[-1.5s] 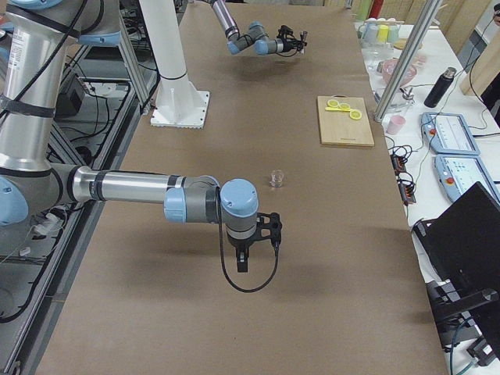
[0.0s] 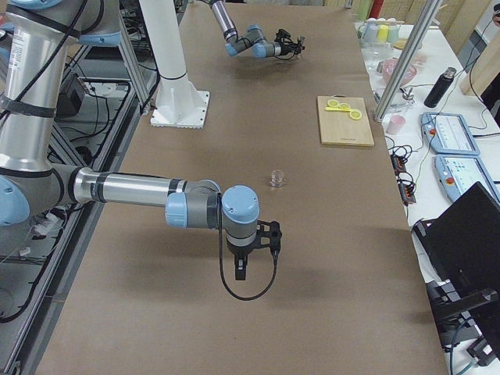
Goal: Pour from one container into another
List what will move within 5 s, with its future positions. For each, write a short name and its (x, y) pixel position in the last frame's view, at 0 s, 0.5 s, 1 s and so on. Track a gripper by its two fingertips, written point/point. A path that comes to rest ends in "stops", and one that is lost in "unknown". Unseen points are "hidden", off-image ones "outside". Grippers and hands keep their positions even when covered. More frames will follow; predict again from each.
robot's left gripper: (301, 46)/(304, 48) (298, 44)/(305, 49) (296, 38)/(304, 45) (296, 32)/(304, 40) (298, 23)/(306, 31) (299, 17)/(305, 28) (296, 22)/(298, 36) (291, 34)/(288, 47) (292, 36)/(284, 47) (300, 18)/(290, 27) outside/(293, 3)

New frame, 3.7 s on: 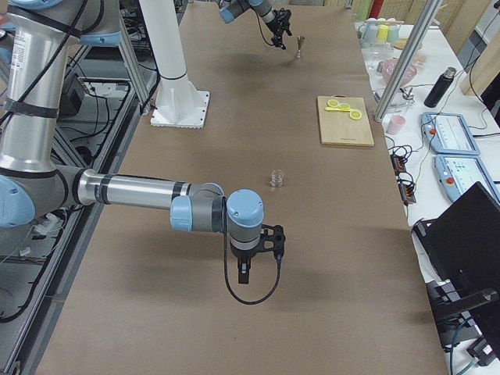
robot's left gripper: (291, 37)/(285, 49) (294, 31)/(285, 40) (303, 6)/(293, 15) outside outside outside outside stops

